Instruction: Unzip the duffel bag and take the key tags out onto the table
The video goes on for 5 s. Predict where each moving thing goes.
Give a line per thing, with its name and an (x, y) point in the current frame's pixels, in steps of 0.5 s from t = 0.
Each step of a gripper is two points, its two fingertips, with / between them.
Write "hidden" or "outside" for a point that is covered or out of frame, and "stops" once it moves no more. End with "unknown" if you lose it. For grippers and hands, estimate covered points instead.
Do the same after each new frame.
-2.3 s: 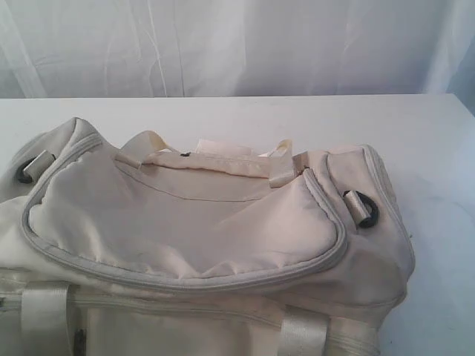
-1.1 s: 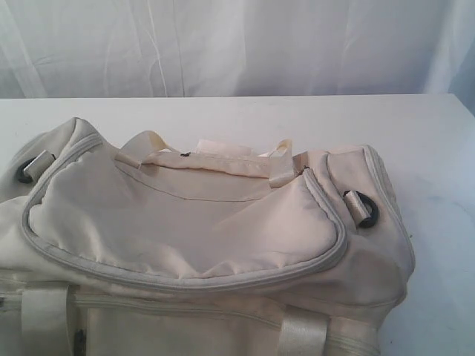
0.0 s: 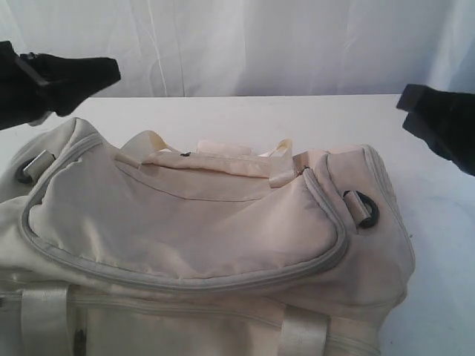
robot's left gripper: (126, 45)/(132, 45) (152, 65)/(165, 64) (155, 61)/(167, 60) (250, 69)/(278, 74) (308, 101)/(341, 98) (307, 137)/(340, 131) (332, 162)/(361, 141) (352, 166)/(379, 140) (350, 173)/(373, 144) (353, 173)/(375, 143) (347, 176)/(369, 149)
robot's right gripper: (407, 120)/(407, 120) (408, 107)/(408, 107) (408, 105)/(408, 105) (339, 101)/(398, 108) (306, 180)/(347, 184) (328, 194)/(341, 193) (329, 192)/(342, 191) (330, 188)/(343, 187) (330, 187)/(343, 186) stops

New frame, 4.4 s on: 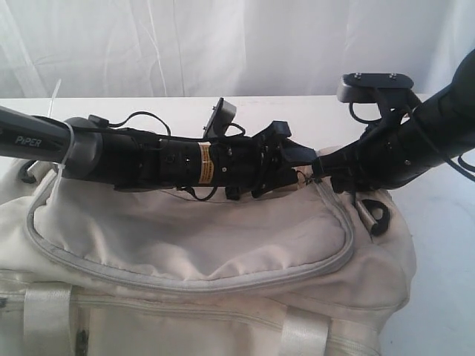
robot's left gripper: (354, 172)/(375, 140) (347, 176)/(370, 148) (350, 176)/(370, 148) (355, 169)/(363, 157) (359, 164)/(360, 162) (303, 160)/(304, 159) (300, 174)/(307, 158) (329, 200)/(347, 176) (325, 218)/(337, 228) (311, 194)/(315, 214) (352, 172)/(358, 192)

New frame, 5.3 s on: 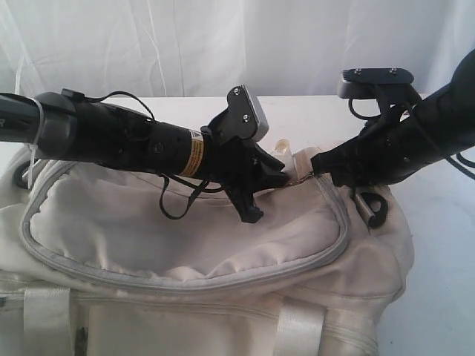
robot's left gripper: (335, 172)/(341, 191) (335, 178)/(343, 208) (346, 188)/(355, 221) (352, 191)/(363, 218) (359, 182)/(368, 199) (362, 188)/(364, 193) (357, 187)/(359, 192) (356, 164)/(358, 169) (353, 190)/(356, 195) (378, 208)/(382, 214) (397, 225)/(402, 230)
robot's right gripper: (330, 179)/(343, 177) (330, 178)/(343, 177) (330, 178)/(343, 176) (330, 178)/(342, 177) (330, 177)/(342, 176) (330, 176)/(342, 175) (330, 177)/(342, 175) (329, 175)/(342, 173) (324, 173)/(337, 171) (328, 153)/(341, 153) (337, 143)/(351, 142)

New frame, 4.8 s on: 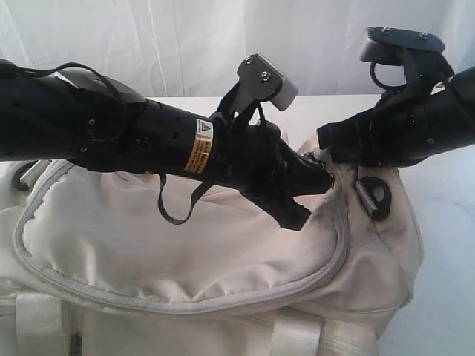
cream duffel bag: (202, 248) (203, 248) (205, 247) (207, 246) (210, 246) (210, 246) (210, 246) (210, 246) (211, 246) stops
robot's left gripper: (390, 218)/(394, 223) (409, 246)/(413, 252) (413, 262)/(417, 268) (422, 267)/(426, 274) (398, 316)/(402, 323) (415, 302)/(420, 308) outside outside outside outside outside
robot's right gripper: (331, 150)/(344, 150) (336, 147)/(350, 147) (339, 131)/(353, 130) (343, 135)/(356, 135) (343, 134)/(356, 134) (342, 141)/(355, 141) (342, 140)/(355, 140) (342, 137)/(356, 138) (342, 144)/(355, 144) (341, 147)/(355, 147) (357, 162)/(404, 162)

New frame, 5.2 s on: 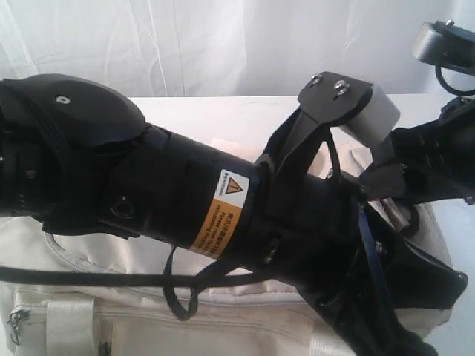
robot's right gripper: (354, 190)/(399, 193) (351, 232)/(393, 237) (347, 229)/(379, 234) (363, 237)/(409, 238) (350, 235)/(396, 233) (350, 260)/(393, 255) (363, 259)/(367, 258) (343, 240)/(347, 239) (342, 238)/(346, 237) (341, 232)/(345, 231) (339, 202)/(343, 201)

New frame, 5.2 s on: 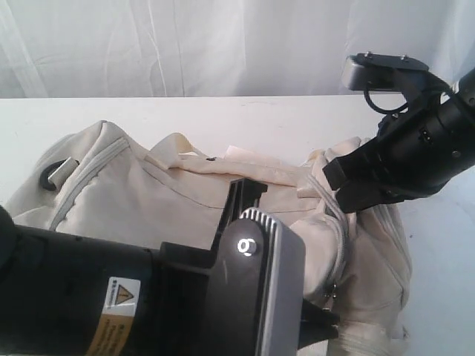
robot's right gripper: (339, 202)/(343, 201) (344, 205)/(348, 204) (352, 207)/(356, 206) (345, 210)/(349, 209) (328, 177)/(373, 164) (349, 289)/(352, 212) (333, 339)/(306, 249) (316, 334)/(303, 301) (323, 296)/(322, 292) (315, 291)/(314, 288) (315, 289)/(314, 285)

